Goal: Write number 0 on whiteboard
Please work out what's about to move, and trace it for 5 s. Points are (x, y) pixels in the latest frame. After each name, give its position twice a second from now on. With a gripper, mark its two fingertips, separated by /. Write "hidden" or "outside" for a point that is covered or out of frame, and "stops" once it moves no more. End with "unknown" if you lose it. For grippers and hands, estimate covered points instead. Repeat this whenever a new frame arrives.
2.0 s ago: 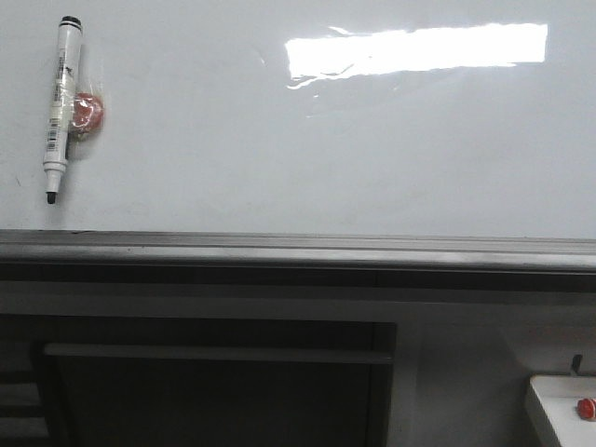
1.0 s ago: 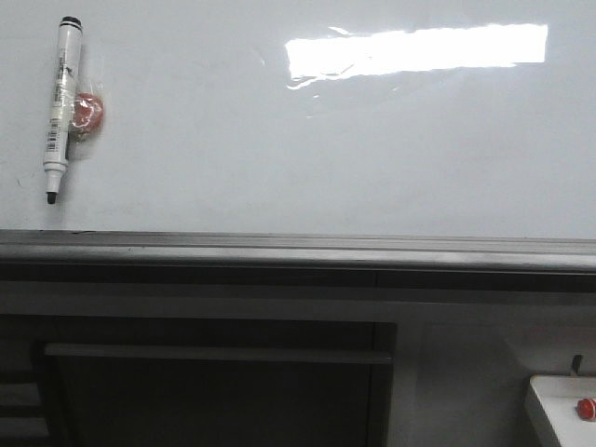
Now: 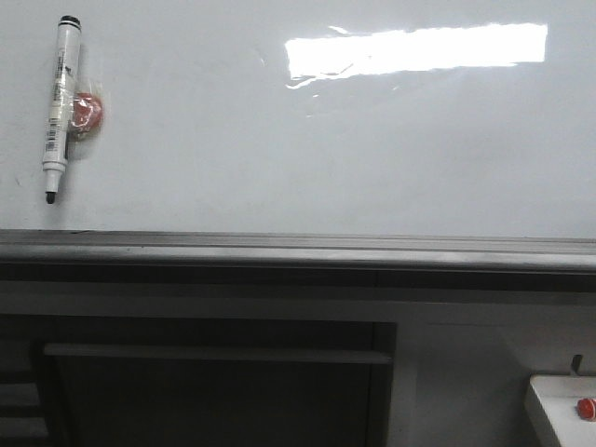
white marker with taped red magnet: (63, 110) (63, 110) (63, 110) (63, 110) (65, 110) (88, 96) (181, 43) (225, 40) (227, 44) (225, 57) (204, 111)
left gripper: outside outside outside (51, 75)/(18, 79) (91, 148)/(52, 154) (91, 148)/(70, 143) (163, 118)/(145, 93) (196, 124)/(178, 90) (197, 127)/(179, 92) (194, 139)/(176, 103) (172, 189)/(155, 153)

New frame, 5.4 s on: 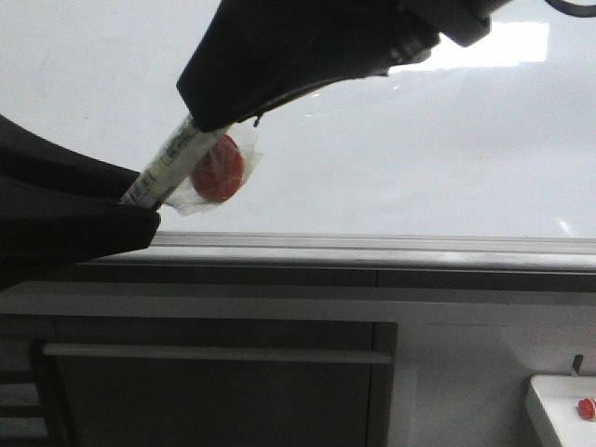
white marker with taped red magnet: (187, 154) (216, 130) (244, 106) (273, 83) (256, 54) (238, 25) (304, 24) (293, 80) (253, 58) (217, 42) (196, 51)
left gripper: (154, 229)/(138, 194) outside outside outside outside outside outside outside outside outside (131, 148)/(100, 92)
right gripper: (193, 109)/(222, 110) (222, 89)/(248, 90) (252, 69)/(274, 71) (281, 48)/(301, 51) (264, 24)/(284, 26) (248, 0)/(266, 0) outside (302, 41)/(325, 45) (262, 20)/(287, 22) (226, 3)/(253, 3) (207, 1)/(236, 1)

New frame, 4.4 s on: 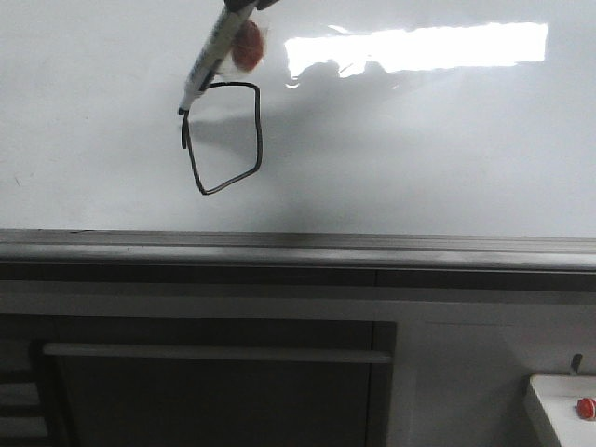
white marker with taped red magnet: (222, 40) (200, 49) (171, 52) (165, 50) (119, 20) (94, 41) (77, 76) (60, 112) (56, 111) stops
left gripper: outside (131, 148)/(100, 92) (151, 163)/(116, 121) (154, 163)/(121, 131) (122, 120)/(91, 102) (100, 116)/(80, 119) (83, 126)/(75, 150) (67, 135)/(70, 180) (62, 117)/(72, 167) (59, 94)/(40, 86) outside
right gripper: (230, 3)/(256, 4) (211, 1)/(239, 1) (179, 0)/(210, 0) (172, 0)/(205, 0) outside outside outside outside outside outside outside

